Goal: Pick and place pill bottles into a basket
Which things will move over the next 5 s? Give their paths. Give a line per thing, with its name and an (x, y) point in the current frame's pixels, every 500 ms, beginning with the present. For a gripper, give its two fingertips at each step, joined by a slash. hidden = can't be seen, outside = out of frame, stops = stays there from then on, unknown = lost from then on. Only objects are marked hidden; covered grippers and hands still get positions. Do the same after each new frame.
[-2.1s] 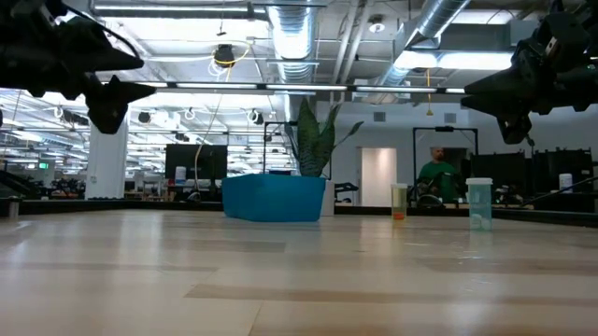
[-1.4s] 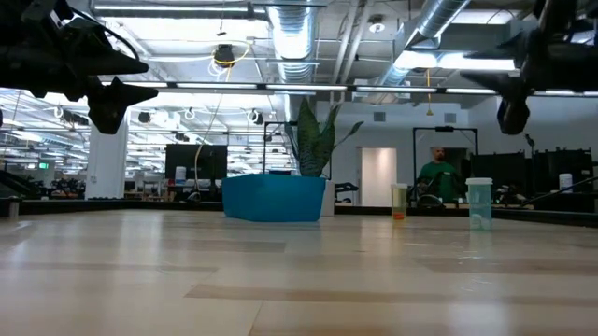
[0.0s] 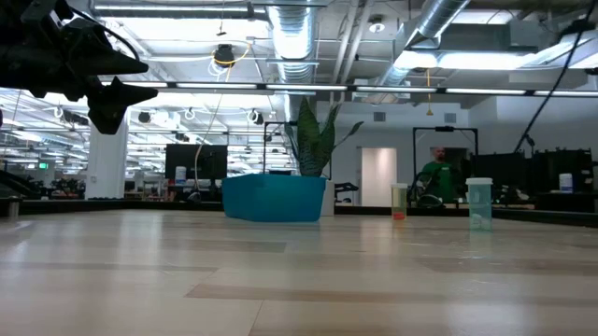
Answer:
translucent teal pill bottle: hidden hidden hidden hidden hidden hidden hidden hidden hidden (344, 85) (313, 126)
robot's right gripper: outside outside outside outside outside outside outside outside (536, 20)/(527, 46) (339, 76)/(341, 85) (316, 123)/(318, 127)

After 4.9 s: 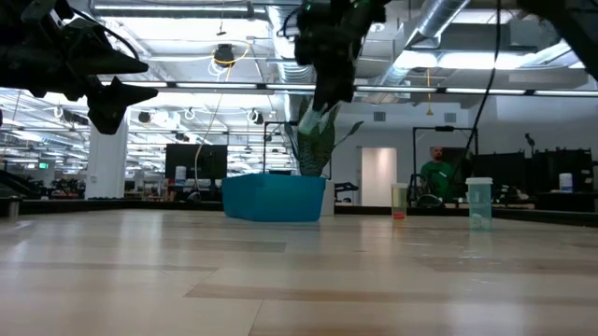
translucent teal pill bottle: (314, 114) (310, 155) (306, 167) (308, 170) (308, 170) hidden hidden hidden hidden hidden hidden
robot's right gripper: (314, 111)/(315, 115) (307, 145)/(308, 149) (308, 161)/(309, 164) (310, 163)/(311, 165) (309, 163)/(310, 166) (305, 159)/(307, 162) (299, 155)/(308, 160) (289, 150)/(297, 156) (287, 146)/(287, 150) (290, 147)/(289, 151) (291, 162)/(289, 166)

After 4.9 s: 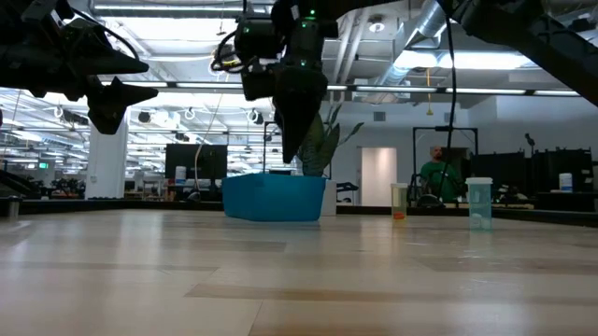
blue plastic basket: (274, 197) (274, 197) (274, 197) (274, 197) (274, 197) (284, 197) (293, 198) (300, 197) (306, 195) (311, 194) (314, 194)
robot's right gripper: (289, 159)/(287, 163) (287, 164)/(284, 167) (287, 183)/(285, 185) (284, 184)/(284, 184) (284, 184)/(284, 184) (284, 183)/(284, 184) (288, 183)/(288, 183) (284, 180)/(284, 180) (283, 176)/(283, 176) (293, 168)/(293, 168) (301, 154)/(299, 157)

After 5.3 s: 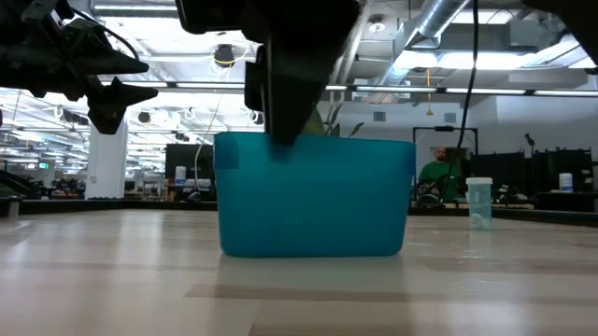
robot's right gripper: (285, 143)/(281, 156) (303, 59)/(301, 78) (320, 84)/(327, 94) (332, 99)/(342, 109) (389, 62)/(398, 74) (538, 70)/(528, 84) outside outside outside outside outside

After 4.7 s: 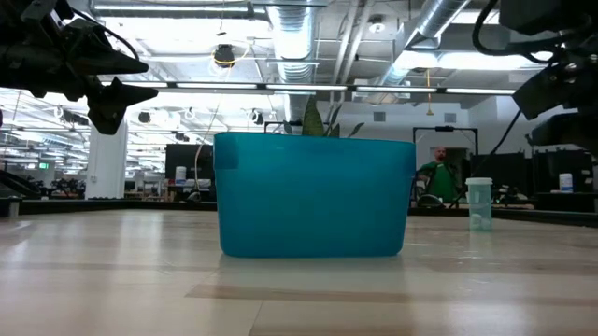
pale yellow pill bottle: hidden (517, 123) (404, 114) (346, 126) hidden hidden hidden hidden hidden hidden hidden
robot's right gripper: outside (560, 126)/(547, 136) (394, 85)/(387, 95) (339, 119)/(333, 127) (320, 151)/(316, 158) (315, 157)/(312, 165) (311, 155)/(307, 165) (336, 75)/(333, 86) (368, 134)/(375, 142) (385, 156)/(396, 161) (386, 175)/(398, 180)

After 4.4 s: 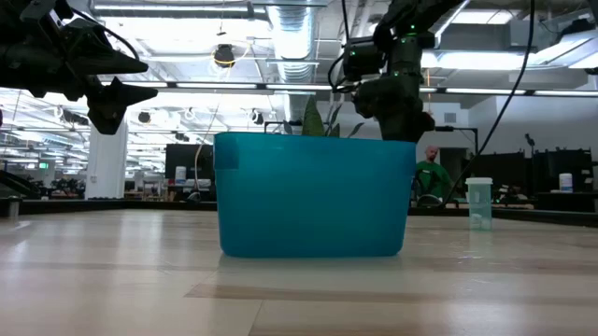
robot's right gripper: (387, 155)/(399, 161) (387, 174)/(398, 178) (392, 186)/(404, 190) (389, 186)/(394, 188) (374, 162)/(378, 166) (343, 93)/(344, 97) (339, 121)/(341, 124) (279, 139)/(294, 155) (245, 131)/(265, 148) (277, 156)/(299, 166) (317, 174)/(339, 179)

